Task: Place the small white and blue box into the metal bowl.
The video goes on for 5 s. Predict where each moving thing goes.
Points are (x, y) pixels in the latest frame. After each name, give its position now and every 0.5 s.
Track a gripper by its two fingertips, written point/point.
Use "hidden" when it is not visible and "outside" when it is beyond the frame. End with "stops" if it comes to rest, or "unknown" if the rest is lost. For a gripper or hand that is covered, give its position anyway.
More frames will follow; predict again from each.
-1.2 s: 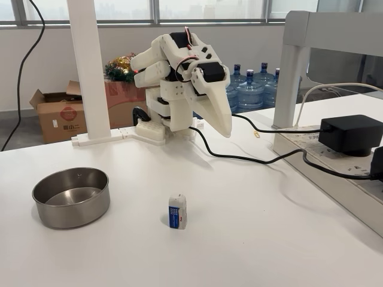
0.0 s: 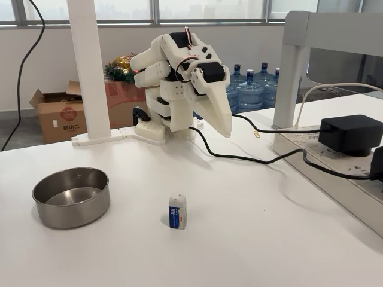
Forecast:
gripper: (230, 137)/(230, 137) (230, 137)/(230, 137) (230, 137)/(230, 137) (230, 137)/(230, 137) (226, 132)/(226, 132) (225, 129)/(225, 128) (188, 160)/(187, 160) (187, 170)/(174, 171) (189, 192)/(163, 194) (191, 202)/(163, 203) (192, 213)/(163, 215)

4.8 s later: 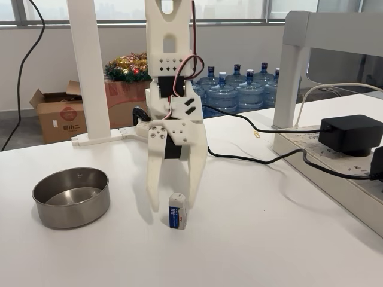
small white and blue box: (178, 212) (178, 212) (178, 212) (178, 203) (149, 176) (98, 150) (92, 154) (78, 187) (74, 195) stops
gripper: (191, 209)/(163, 211) (192, 217)/(163, 219) (193, 222)/(166, 224) (192, 220)/(185, 221) (159, 182)/(151, 181) (84, 144)/(78, 142) (76, 154)/(70, 152) (85, 158)/(73, 154) (163, 167)/(162, 167) (236, 141)/(235, 141) (237, 130)/(237, 129)

